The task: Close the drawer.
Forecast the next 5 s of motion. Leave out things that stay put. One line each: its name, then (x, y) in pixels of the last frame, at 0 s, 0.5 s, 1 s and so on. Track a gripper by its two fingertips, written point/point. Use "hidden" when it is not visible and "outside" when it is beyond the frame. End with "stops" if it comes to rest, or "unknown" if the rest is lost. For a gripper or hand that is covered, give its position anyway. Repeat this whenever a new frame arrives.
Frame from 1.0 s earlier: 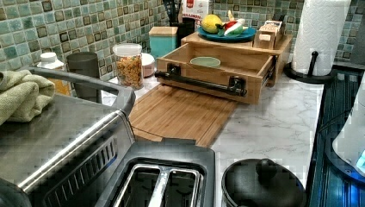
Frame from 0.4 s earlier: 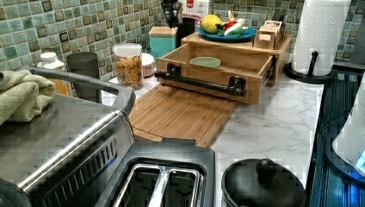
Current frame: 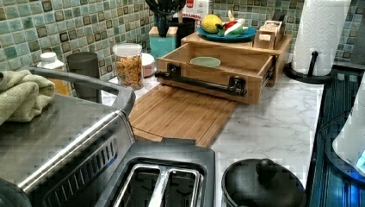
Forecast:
wooden drawer with black handle: (215, 71) (215, 71) (215, 71) (215, 71) (215, 71) (215, 71) (215, 71) (220, 67) (228, 61) (234, 56) (234, 56)
black robot gripper: (162, 38)/(164, 36) (168, 57)/(171, 55) (174, 77)/(177, 75) (177, 93)/(181, 92) (177, 102)/(181, 101) (176, 105)/(180, 103) (179, 102)/(182, 100) (191, 91)/(194, 89) (202, 81)/(204, 80) (208, 76)/(210, 75) (207, 74)/(210, 73)

